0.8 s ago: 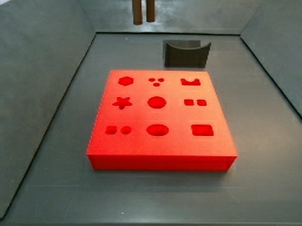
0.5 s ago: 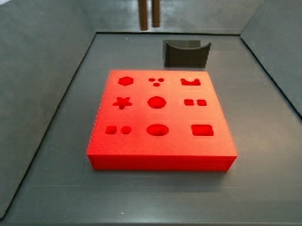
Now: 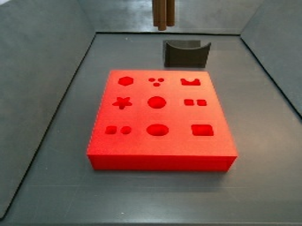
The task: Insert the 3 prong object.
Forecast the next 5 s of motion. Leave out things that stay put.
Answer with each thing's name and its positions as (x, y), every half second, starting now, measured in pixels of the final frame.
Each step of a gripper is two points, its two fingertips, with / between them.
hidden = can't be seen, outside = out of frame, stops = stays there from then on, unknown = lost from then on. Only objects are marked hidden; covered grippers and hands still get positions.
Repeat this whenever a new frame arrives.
brown three-prong peg: (163, 7) (161, 11) (162, 17) (164, 28) (164, 40) (164, 46) (161, 41) (165, 45) (168, 52) (164, 49) (158, 54)
robot gripper: outside outside (154, 7)/(173, 4) (156, 23)/(176, 16) (156, 38)/(176, 31) (156, 44)/(176, 38) (151, 37)/(172, 32) (156, 42)/(177, 37) (159, 49)/(179, 45) (155, 47)/(175, 40) (150, 53)/(170, 47)

